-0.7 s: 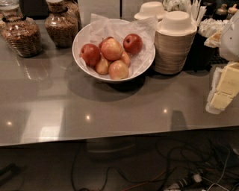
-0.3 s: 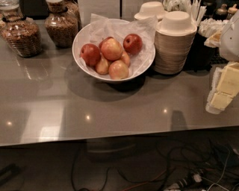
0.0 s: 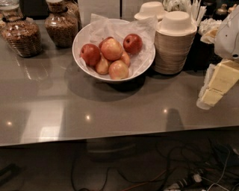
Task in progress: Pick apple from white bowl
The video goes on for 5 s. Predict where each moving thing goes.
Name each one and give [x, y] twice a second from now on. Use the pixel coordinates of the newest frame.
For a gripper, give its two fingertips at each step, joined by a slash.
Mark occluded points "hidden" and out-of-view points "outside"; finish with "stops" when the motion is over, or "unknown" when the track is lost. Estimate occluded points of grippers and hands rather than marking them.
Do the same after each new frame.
robot gripper with yellow fingers: [203, 106]/[203, 39] [167, 88]/[182, 25] [137, 71]/[158, 16] [128, 65]/[147, 16] [123, 62]/[142, 18] [118, 61]/[137, 21] [109, 62]/[130, 26] [107, 64]/[126, 31] [106, 63]/[124, 33] [107, 62]/[123, 35] [108, 61]/[123, 37]

